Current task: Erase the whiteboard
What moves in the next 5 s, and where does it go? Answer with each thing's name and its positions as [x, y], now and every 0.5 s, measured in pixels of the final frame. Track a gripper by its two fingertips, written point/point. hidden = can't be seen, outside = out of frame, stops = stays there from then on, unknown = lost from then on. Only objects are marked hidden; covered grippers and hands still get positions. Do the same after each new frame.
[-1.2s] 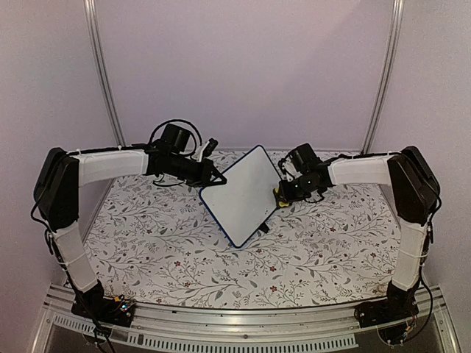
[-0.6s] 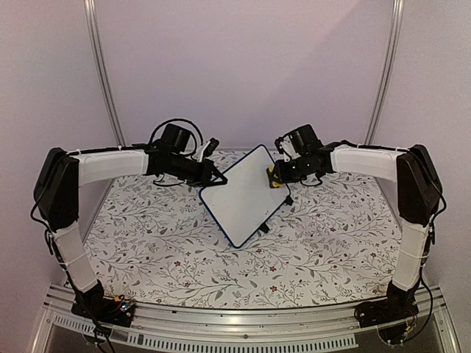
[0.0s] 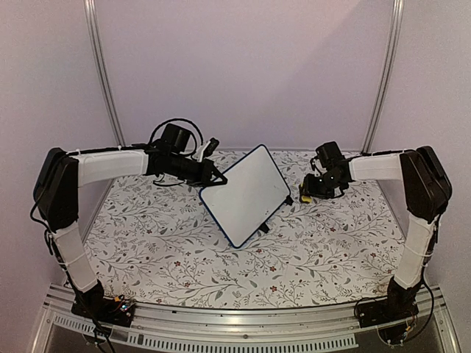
blue-framed whiteboard: [247, 195] [247, 195] [247, 195] [247, 195] [247, 195] [247, 195] [245, 195] [243, 195] [242, 194] [245, 189] [248, 185]
yellow and black eraser: [305, 194] [302, 191] [298, 192] [289, 184] hidden hidden hidden hidden hidden hidden hidden
robot's left gripper: [225, 182]/[226, 182] [225, 182]/[226, 182] [225, 182]/[226, 182] [225, 182]/[226, 182] [225, 182]/[226, 182] [225, 182]/[225, 182] [223, 184]/[225, 183] [222, 183]/[223, 183] [220, 180]/[221, 180] [227, 172]/[228, 171] [230, 170]/[231, 170]
robot's right gripper: [300, 192]/[311, 194] [296, 187]/[309, 192] [295, 190]/[308, 196] [288, 182]/[301, 188] [287, 181]/[300, 187] [282, 198]/[295, 198] [285, 200]/[297, 199] [285, 199]/[293, 197] [278, 203]/[286, 201] [277, 203]/[286, 201] [297, 185]/[307, 185]

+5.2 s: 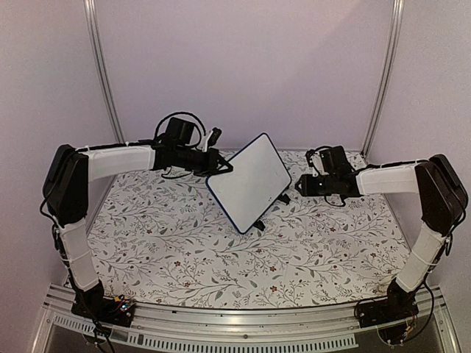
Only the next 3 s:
blue-framed whiteboard: [249, 182] [251, 186] [251, 188] [250, 188] [243, 180] [233, 166] [228, 158]
robot's left gripper: [230, 169]/[231, 169] [233, 173]/[234, 173] [228, 171]/[235, 169] [204, 149]/[221, 145] [162, 160]/[181, 157] [143, 165]/[163, 159] [140, 162]/[159, 155]
robot's right gripper: [295, 186]/[305, 186] [288, 194]/[297, 193] [285, 197]/[294, 195] [284, 199]/[293, 197] [277, 203]/[280, 202] [261, 196]/[264, 196] [241, 192]/[255, 193]

